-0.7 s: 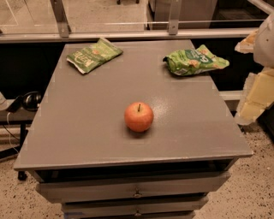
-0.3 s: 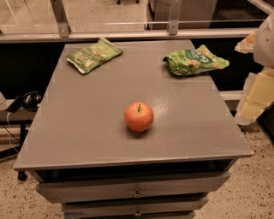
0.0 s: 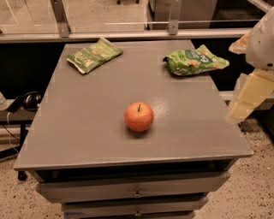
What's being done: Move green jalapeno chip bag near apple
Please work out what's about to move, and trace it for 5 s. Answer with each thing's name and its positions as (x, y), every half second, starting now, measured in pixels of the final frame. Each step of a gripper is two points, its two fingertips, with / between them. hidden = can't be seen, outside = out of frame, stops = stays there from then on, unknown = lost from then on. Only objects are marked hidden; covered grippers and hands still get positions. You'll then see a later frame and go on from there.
green Dang rice chip bag: (194, 62) (194, 62) (194, 62) (194, 62) (194, 62) (194, 62) (194, 60) (194, 58) (195, 56) (185, 58) (181, 62)
robot gripper: (229, 121)/(230, 49) (190, 110)/(200, 47) (165, 95)/(181, 40) (152, 81)/(171, 36) (152, 77)/(169, 40) (159, 77)/(174, 44) (164, 74)/(177, 48) (168, 69)/(177, 53) (173, 64)/(177, 57) (172, 59)/(174, 53) (175, 58)/(177, 52)

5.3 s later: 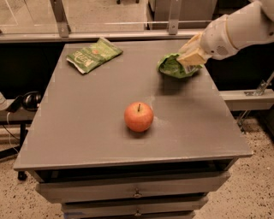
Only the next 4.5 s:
green Dang rice chip bag: (180, 65) (182, 81) (186, 91) (186, 101) (181, 111) (175, 115) (169, 120) (172, 125) stops
red apple: (139, 117) (139, 117) (139, 117) (139, 117) (139, 117) (136, 118) (134, 120) stops
robot gripper: (178, 60)/(179, 52) (190, 78)/(189, 70) (200, 92)/(199, 83) (204, 103)/(200, 93) (201, 112)/(196, 103) (195, 120)/(189, 109) (188, 127)/(183, 116) (201, 144)/(186, 102) (225, 154)/(198, 78) (230, 143)/(206, 69)

